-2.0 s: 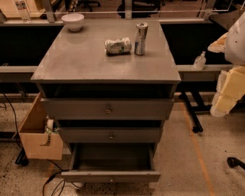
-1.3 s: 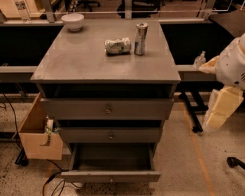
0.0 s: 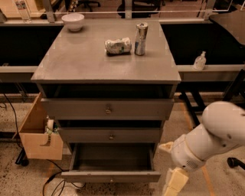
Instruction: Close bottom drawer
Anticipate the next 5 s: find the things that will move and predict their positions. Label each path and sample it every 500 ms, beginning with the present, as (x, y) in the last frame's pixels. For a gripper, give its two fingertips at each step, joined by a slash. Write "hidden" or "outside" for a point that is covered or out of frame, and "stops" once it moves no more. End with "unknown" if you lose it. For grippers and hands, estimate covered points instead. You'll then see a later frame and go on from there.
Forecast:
robot gripper: (159, 147)/(167, 194) (156, 156)/(162, 194) (152, 165)/(158, 194) (148, 174)/(154, 194) (145, 180)/(151, 194) (142, 186)/(148, 194) (140, 189)/(146, 194) (140, 193)/(145, 194) (138, 194)/(142, 194) (135, 194)/(137, 194) (131, 194)/(132, 194)

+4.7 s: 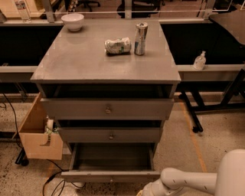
robot gripper: (134, 194)/(136, 194) (130, 194)/(131, 194) (128, 191)/(129, 193) (127, 185)/(128, 188) (126, 180)/(126, 183) (124, 177)/(125, 179) (124, 176)/(124, 178) (123, 175)/(124, 177) (122, 173)/(123, 175) stops

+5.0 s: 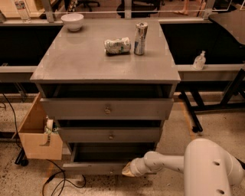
grey bottom drawer: (111, 158) (111, 157) (111, 155) (111, 155) stops
robot gripper: (122, 171)/(123, 173) (122, 168)/(123, 170) (122, 165)/(123, 167) (122, 163)/(123, 166) (122, 162)/(122, 164) stops

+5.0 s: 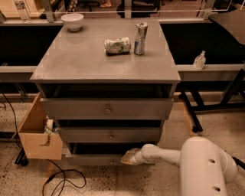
robot gripper: (121, 160)/(122, 162) (121, 160)/(122, 162) (121, 160)/(122, 162) (121, 160)/(122, 162) (121, 160)/(122, 162) (121, 160)/(122, 162) (124, 163)/(123, 178) (129, 171)/(126, 187) (130, 173)/(127, 187) (129, 174)/(127, 182) (127, 175)/(126, 176)

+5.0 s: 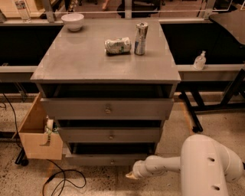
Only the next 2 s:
robot gripper: (127, 175)/(126, 176) (127, 173)/(127, 175) (127, 172)/(127, 174) (128, 172)/(127, 178) (132, 170)/(126, 188)

